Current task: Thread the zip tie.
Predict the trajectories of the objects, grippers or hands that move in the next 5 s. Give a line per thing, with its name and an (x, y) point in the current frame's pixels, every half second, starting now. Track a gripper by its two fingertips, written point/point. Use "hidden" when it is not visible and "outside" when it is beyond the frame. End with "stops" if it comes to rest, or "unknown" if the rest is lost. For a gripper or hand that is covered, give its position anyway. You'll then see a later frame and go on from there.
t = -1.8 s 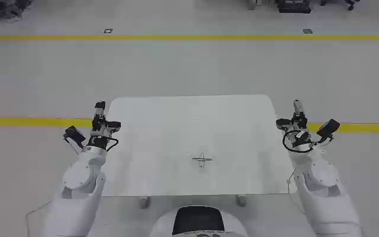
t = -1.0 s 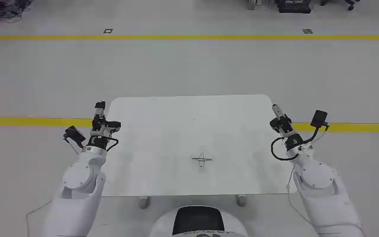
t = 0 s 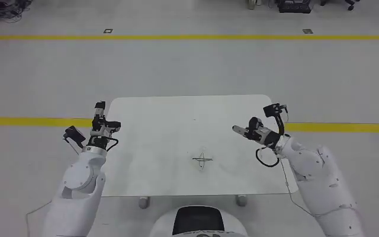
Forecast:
robot's right gripper: (232, 128)/(250, 122) (228, 133)/(247, 125) (217, 142)/(237, 122) (213, 149)/(231, 127) (208, 165)/(218, 136) (206, 169)/(214, 139) (204, 169)/(211, 139) (204, 167)/(213, 138) (203, 169)/(211, 141) stops

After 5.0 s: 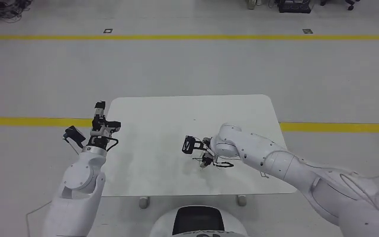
robot's right gripper: (201, 169)/(208, 140) (199, 171)/(206, 142) (198, 173)/(205, 144) (202, 175)/(208, 146) (201, 173)/(207, 144) (202, 169)/(207, 146) (202, 159)/(202, 159) (201, 162)/(201, 162) (201, 166)/(201, 166) stops

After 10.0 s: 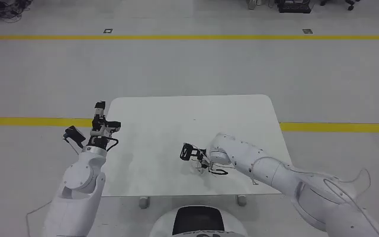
black zip tie: (201, 161) (203, 157) (204, 153) (200, 155) (204, 154) (208, 153) (208, 150) (209, 146) (210, 147) (209, 147) (205, 147)
robot's left gripper: (115, 123)/(101, 103) (115, 123)/(101, 103) (115, 123)/(101, 103) (115, 123)/(101, 103) (115, 123)/(101, 103) (115, 123)/(101, 103) (115, 123)/(101, 103) (115, 123)/(101, 103) (125, 125)/(116, 105) (158, 134)/(163, 118) (175, 146)/(181, 130)
robot's right gripper: (201, 162)/(201, 162) (202, 158)/(202, 158) (203, 154)/(203, 154) (198, 155)/(198, 155) (206, 157)/(206, 157) (207, 155)/(207, 155) (208, 148)/(208, 148) (209, 145)/(209, 145) (210, 147)/(210, 146) (209, 147)/(209, 147) (204, 147)/(204, 147)

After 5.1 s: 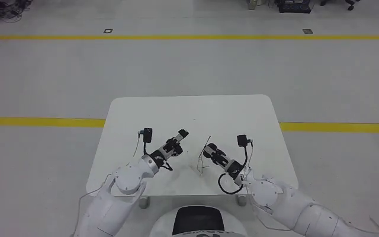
black zip tie: (204, 146) (205, 146) (204, 146) (204, 141) (205, 138) (205, 136) (205, 135) stops
robot's left gripper: (178, 147)/(185, 132) (187, 155)/(191, 138) (193, 156)/(196, 138) (197, 150)/(195, 134) (195, 145)/(192, 131) (195, 142)/(192, 130) (195, 143)/(194, 131) (194, 142)/(195, 132) (197, 139)/(197, 136) stops
robot's right gripper: (204, 146)/(204, 146) (202, 146)/(203, 146) (204, 145)/(204, 145) (204, 140)/(204, 140) (206, 136)/(206, 136) (206, 134)/(206, 134) stops

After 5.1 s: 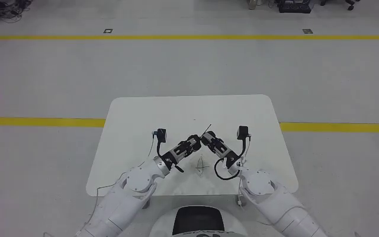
black zip tie: (203, 134) (203, 134) (200, 133) (195, 142) (195, 147) (194, 155) (198, 159) (200, 162) stops
robot's left gripper: (198, 139)/(199, 137) (198, 139)/(198, 138) (195, 137)/(195, 137) (189, 145)/(189, 145) (188, 154)/(188, 154) (187, 157)/(187, 157) (191, 161)/(191, 161) (192, 164)/(192, 163) stops
robot's right gripper: (203, 133)/(203, 133) (203, 133)/(203, 133) (204, 132)/(205, 138) (212, 131)/(213, 141) (214, 140)/(214, 154) (212, 146)/(213, 159) (219, 147)/(214, 163) (220, 148)/(213, 163) (211, 155)/(209, 160) (210, 159)/(210, 159) (210, 158)/(210, 158)

